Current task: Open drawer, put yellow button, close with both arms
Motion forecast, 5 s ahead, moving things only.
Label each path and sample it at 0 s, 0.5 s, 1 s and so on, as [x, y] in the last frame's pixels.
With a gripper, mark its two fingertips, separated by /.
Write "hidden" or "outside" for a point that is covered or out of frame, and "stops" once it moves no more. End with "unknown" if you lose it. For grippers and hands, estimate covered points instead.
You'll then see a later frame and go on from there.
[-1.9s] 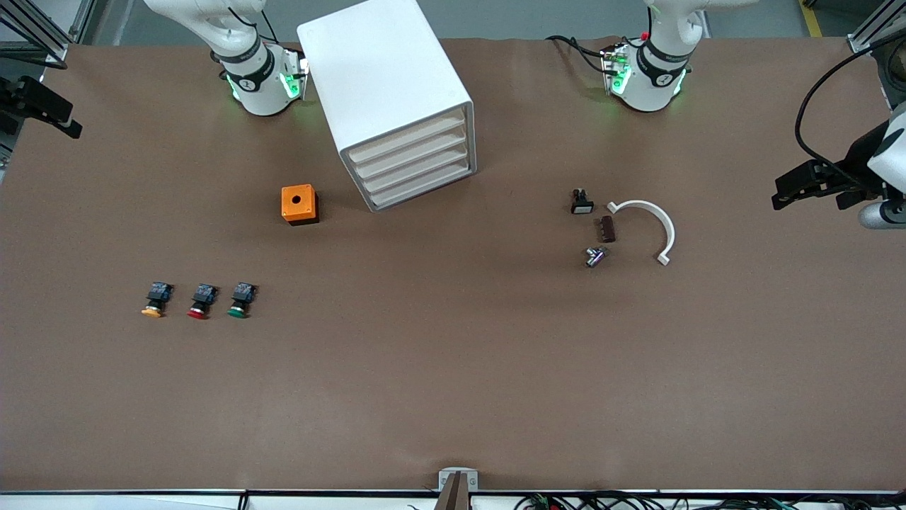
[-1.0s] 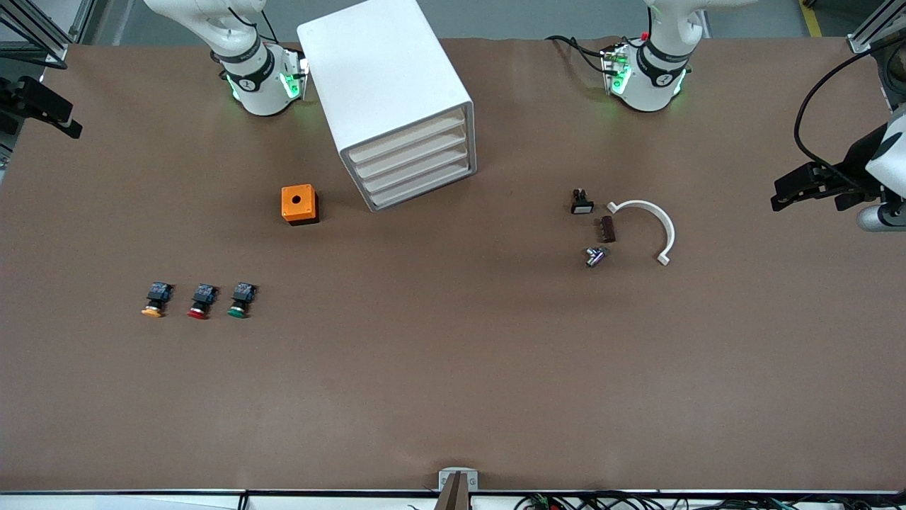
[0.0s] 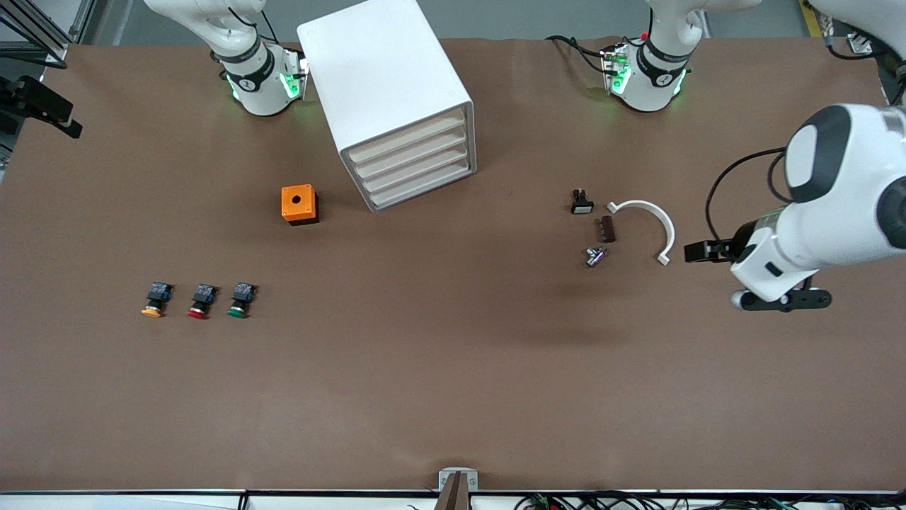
robot's left gripper: [690, 257]/[739, 255] [646, 261]/[692, 251] [578, 243]/[614, 217] [538, 238]/[558, 198] [519, 228]/[527, 190] [498, 207]/[501, 173] [480, 178]/[480, 147] [461, 153]/[461, 131] [449, 146]/[450, 124] [442, 135]/[442, 114] [437, 124]/[437, 114]

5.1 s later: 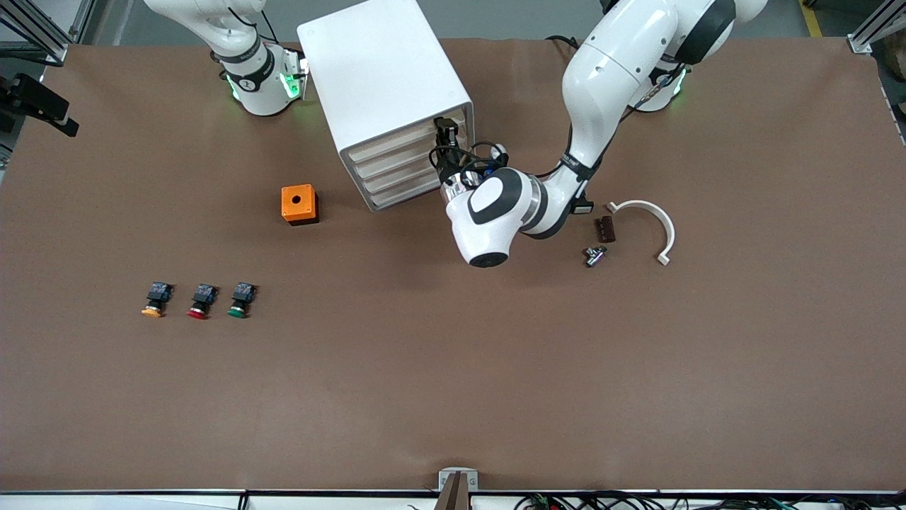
white drawer: [384, 81] [384, 81] [397, 118] [409, 150] [418, 169] [420, 173] [422, 174] [426, 177] stops
robot's left gripper: [437, 121]/[437, 117] [437, 124]/[438, 120] [447, 153]/[447, 149] [457, 184]/[458, 180] [467, 208]/[468, 204] [466, 225]/[469, 203] [468, 228]/[480, 194] [491, 241]/[512, 205] [500, 249]/[524, 212] [516, 280]/[542, 247] [534, 302]/[565, 274]
robot's right gripper: [14, 126]/[75, 130] [20, 130]/[79, 134] [39, 152]/[96, 156] [57, 178]/[111, 182] [55, 187]/[109, 193] [122, 179]/[170, 201] [160, 198]/[205, 221] [153, 252]/[196, 265] [130, 278]/[171, 284] [121, 289]/[159, 293] [126, 288]/[163, 293]

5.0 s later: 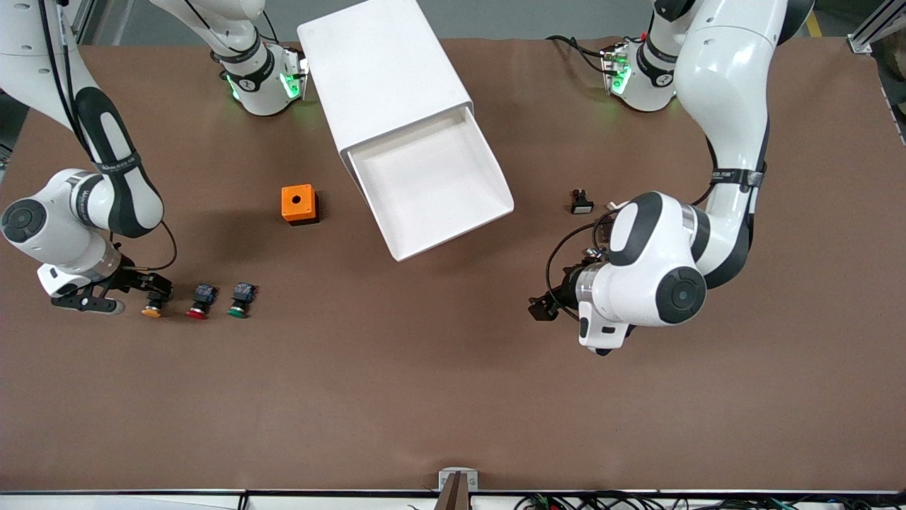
yellow push button: [156, 299] [156, 299] [156, 299] [156, 299] [155, 297] [143, 281] [125, 244] [154, 211] [235, 182] [313, 162] [383, 168]
robot's right gripper: [126, 288]/[163, 293] [136, 284]/[172, 290] [139, 284]/[174, 289] [141, 284]/[174, 289] [152, 287]/[167, 289] [137, 268]/[153, 271] [121, 218]/[139, 224] [151, 185]/[168, 195] [257, 156]/[269, 172] [334, 138]/[346, 154] [406, 149]/[419, 164]

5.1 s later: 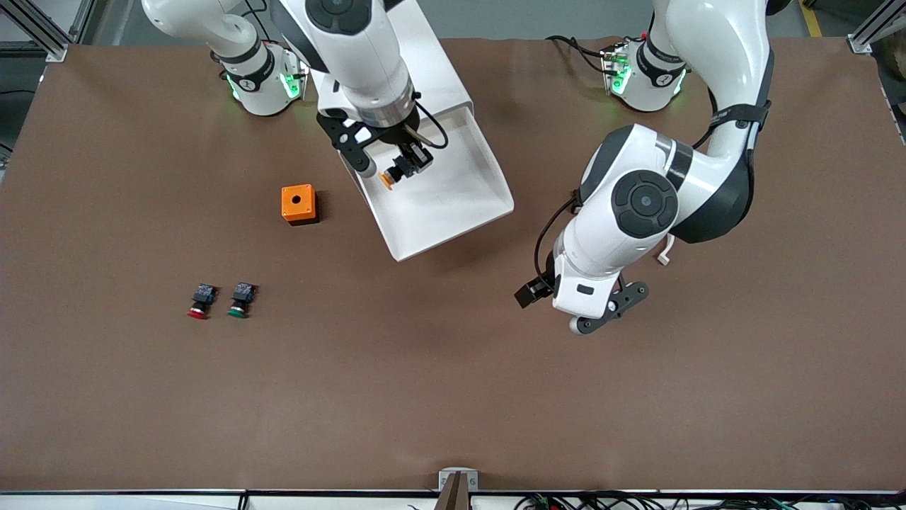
yellow push button: [399, 170] [423, 173] [443, 177] [445, 187] [447, 198] [449, 205] [451, 203] [452, 203] [452, 203] [450, 201] [437, 185]
white drawer: [429, 180] [429, 180] [429, 180] [429, 180] [429, 180] [429, 180] [429, 180] [429, 180] [429, 180] [428, 178] [417, 162]
robot's left gripper: [527, 299]/[566, 275] [527, 299]/[566, 275] [528, 299]/[567, 276] [528, 299]/[567, 276] [530, 301]/[569, 277] [528, 299]/[567, 275] [515, 286]/[554, 265] [486, 264]/[527, 246] [470, 251]/[511, 236] [458, 241]/[499, 228] [441, 226]/[482, 215]
robot's right gripper: [409, 153]/[421, 167] [432, 157]/[444, 170] [451, 159]/[463, 172] [457, 176]/[468, 190] [457, 187]/[469, 202] [451, 173]/[477, 206] [414, 173]/[448, 204] [335, 203]/[377, 228] [221, 239]/[270, 255] [109, 221]/[164, 225] [58, 203]/[113, 205]

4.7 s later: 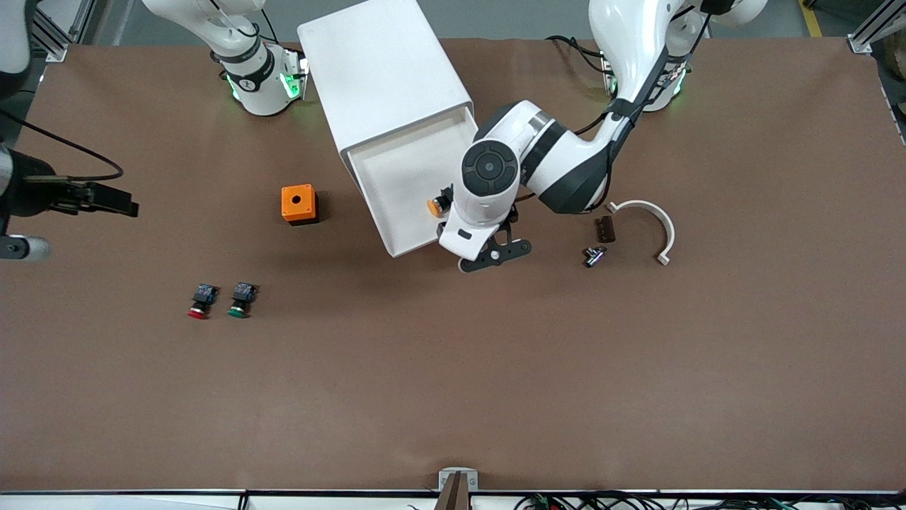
yellow push button: [447, 198] [432, 178] [425, 164] [418, 151] hidden hidden hidden hidden hidden hidden hidden
white drawer: [426, 176] [413, 155] [407, 142] [401, 128] [393, 108] [388, 91] [386, 89] [385, 86] stops
robot's left gripper: [454, 238]/[495, 226] [436, 219]/[477, 210] [426, 206]/[466, 197] [415, 193]/[455, 185] [405, 177]/[445, 170] [401, 168]/[440, 162] [398, 160]/[437, 155] [395, 155]/[434, 150] [397, 161]/[436, 154] [428, 200]/[469, 187] [470, 212]/[511, 194]
robot's right gripper: [80, 207]/[135, 209] [51, 202]/[107, 204] [41, 200]/[98, 203] [30, 194]/[89, 197] [17, 156]/[77, 160] [23, 131]/[81, 134] [21, 113]/[79, 116] [20, 123]/[82, 125] [7, 124]/[67, 126] stops

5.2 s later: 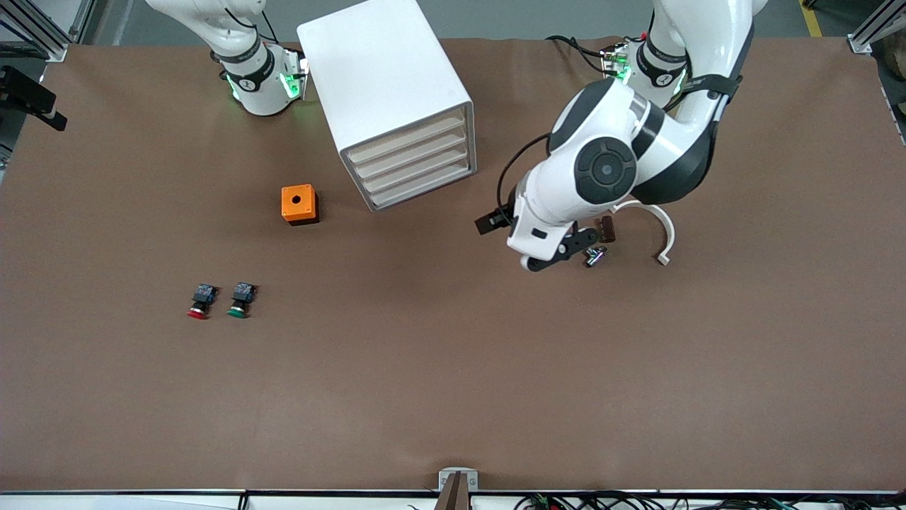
robot's left gripper: [486, 223]/[527, 204] [520, 238]/[562, 221] [596, 221]/[646, 215] [670, 197]/[724, 193] [736, 181]/[792, 182] [759, 183]/[815, 185] [755, 191]/[810, 193] [761, 186]/[817, 188] [767, 175]/[825, 174] [767, 179]/[825, 179] [768, 184]/[826, 183]

